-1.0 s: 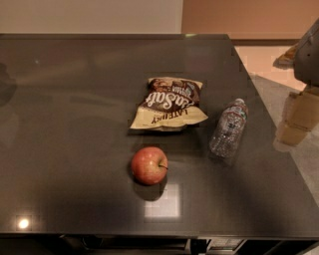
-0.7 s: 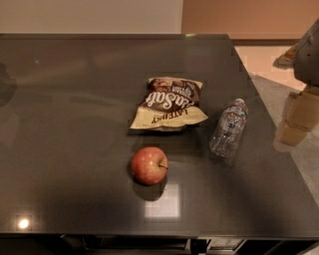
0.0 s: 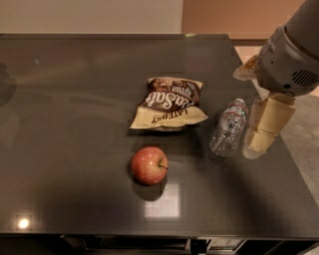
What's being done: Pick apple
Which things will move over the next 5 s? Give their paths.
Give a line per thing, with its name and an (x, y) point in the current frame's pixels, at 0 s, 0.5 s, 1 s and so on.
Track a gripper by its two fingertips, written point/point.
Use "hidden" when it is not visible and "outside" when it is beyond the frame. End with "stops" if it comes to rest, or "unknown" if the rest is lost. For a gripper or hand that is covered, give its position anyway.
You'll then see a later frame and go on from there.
red apple: (150, 166) (150, 166) (150, 166) (150, 166) (150, 166) (150, 166) (150, 166) (150, 169) (152, 162) (155, 144) (155, 128)
robot gripper: (250, 156)/(236, 76) (220, 173)/(203, 90) (192, 191)/(174, 103) (176, 203)/(170, 116) (168, 210)/(155, 125) (163, 211)/(145, 133) (159, 208)/(143, 141) (155, 196)/(143, 151) (156, 184)/(146, 145) (160, 165)/(148, 127) (160, 151)/(147, 111)

